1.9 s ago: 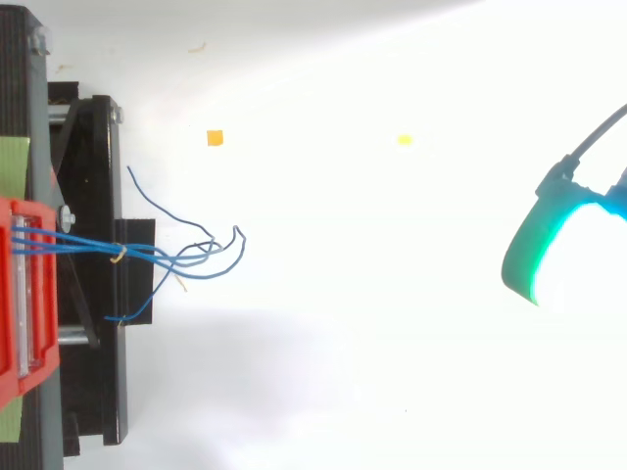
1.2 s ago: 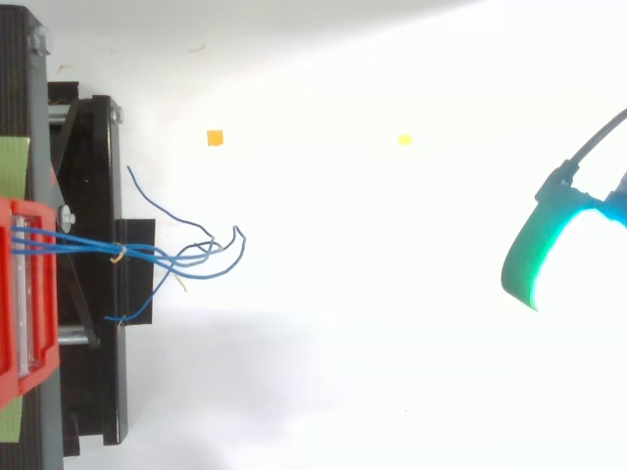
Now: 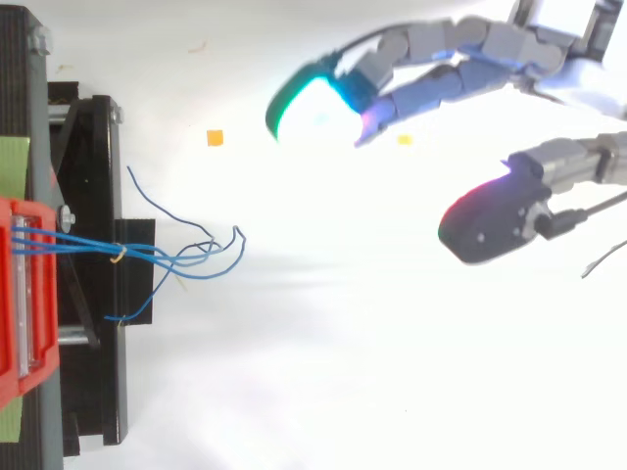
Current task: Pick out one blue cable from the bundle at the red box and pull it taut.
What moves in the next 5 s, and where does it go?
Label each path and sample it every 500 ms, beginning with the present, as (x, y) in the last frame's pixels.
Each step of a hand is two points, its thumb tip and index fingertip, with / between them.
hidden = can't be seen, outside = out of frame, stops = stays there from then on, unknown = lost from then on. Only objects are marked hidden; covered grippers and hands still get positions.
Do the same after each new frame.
robot hand: (435, 233)/(294, 146) (351, 227)/(250, 149) (292, 235)/(204, 157) (240, 310)/(149, 215) (195, 346)/(109, 267) (181, 332)/(98, 275) (182, 292)/(100, 261) (181, 289)/(101, 265) (177, 295)/(104, 281) (174, 301)/(104, 290) (173, 295)/(102, 284)

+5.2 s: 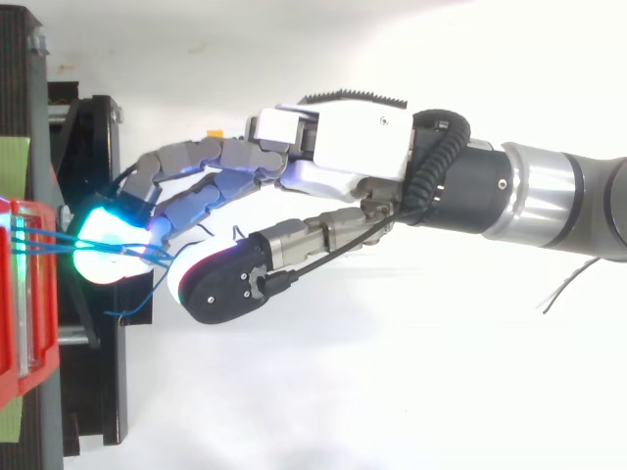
blue cable: (161, 249) (160, 250) (162, 256) (166, 262) (169, 274) (171, 279) (173, 280) (175, 280) (178, 285) stops
pair of blue cables: (152, 258) (152, 259) (153, 268) (155, 278) (157, 289) (159, 293) (161, 294) (162, 295) (165, 303) stops
robot hand: (172, 289)/(101, 279) (173, 291)/(107, 282) (172, 293)/(118, 292) (170, 295)/(130, 304) (176, 307)/(138, 316) (179, 318)/(146, 320) (180, 323)/(151, 322) (184, 325)/(155, 325) (194, 339)/(161, 333) (204, 354)/(168, 335) (197, 337)/(165, 334)

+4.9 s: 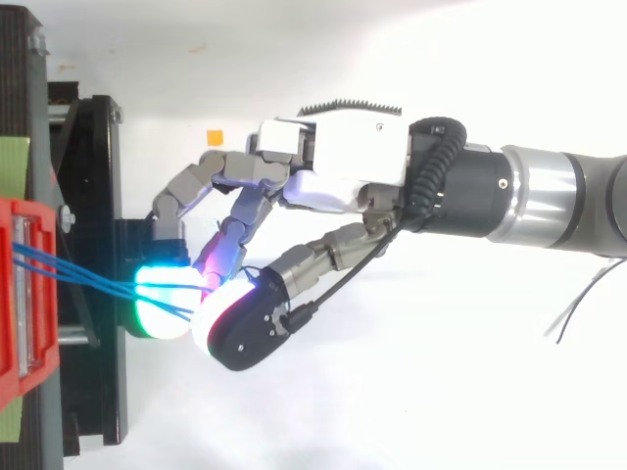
blue cable: (178, 286) (178, 283) (182, 291) (185, 289) (188, 287) (190, 286) (190, 294) (186, 308) (185, 304) stops
pair of blue cables: (165, 306) (163, 303) (164, 317) (164, 321) (164, 325) (166, 320) (162, 328) (157, 327) (157, 325) (158, 325) (158, 330)
robot hand: (199, 343)/(167, 334) (188, 314)/(160, 332) (192, 339)/(167, 338) (200, 344)/(172, 333) (208, 350)/(177, 329) (211, 348)/(185, 322) (216, 360)/(186, 329) (213, 371)/(162, 338) (200, 361)/(159, 339) (198, 358)/(163, 339) (212, 368)/(176, 342)

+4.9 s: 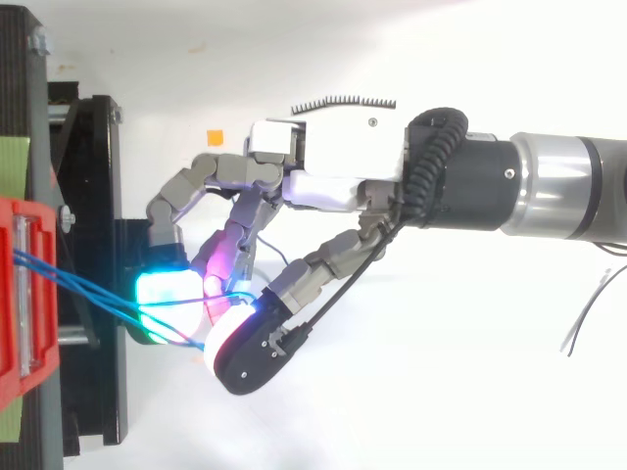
blue cable: (188, 300) (192, 316) (194, 316) (192, 316) (192, 315) (202, 317) (216, 318) (224, 314) (222, 313) stops
pair of blue cables: (159, 328) (153, 339) (148, 348) (147, 347) (148, 346) (151, 343) (159, 334) (164, 326) stops
robot hand: (211, 366)/(174, 339) (216, 376)/(184, 357) (212, 360)/(187, 356) (205, 352)/(187, 356) (200, 346)/(187, 355) (215, 350)/(201, 356) (256, 348)/(245, 353) (284, 342)/(276, 346) (276, 332)/(268, 341) (274, 328)/(266, 338) (268, 310)/(266, 337)

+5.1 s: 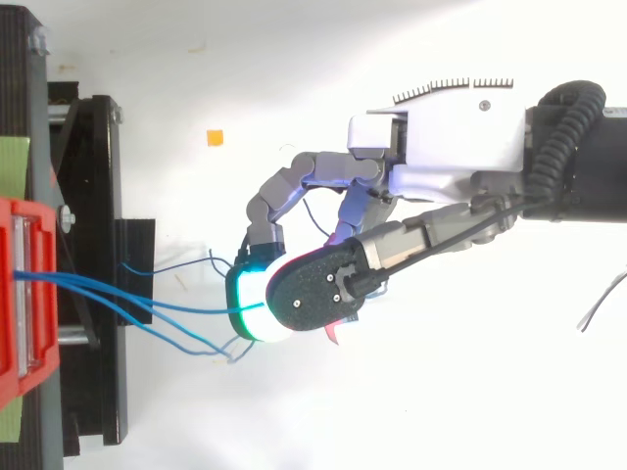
blue cable: (220, 310) (220, 310) (220, 311) (221, 313) (221, 315) (221, 317) (222, 316) (222, 314) (229, 304) (233, 303) (231, 310)
pair of blue cables: (160, 326) (159, 324) (159, 326) (159, 326) (159, 326) (158, 327) (158, 326) (159, 325) (161, 313) (162, 310) (158, 316)
robot hand: (266, 305)/(266, 337) (266, 313)/(265, 336) (269, 318)/(265, 337) (271, 330)/(266, 340) (272, 338)/(266, 343) (272, 336)/(265, 346) (269, 334)/(266, 344) (271, 333)/(268, 343) (292, 322)/(287, 333) (299, 322)/(293, 332) (293, 333)/(284, 340)

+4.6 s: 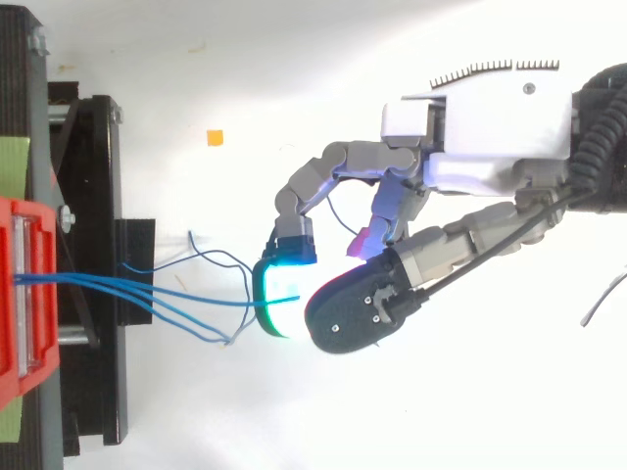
blue cable: (233, 304) (230, 311) (227, 317) (228, 317) (228, 317) (231, 317) stops
pair of blue cables: (162, 310) (157, 318) (154, 324) stops
robot hand: (300, 323)/(293, 333) (292, 335)/(282, 342) (285, 344)/(272, 350) stops

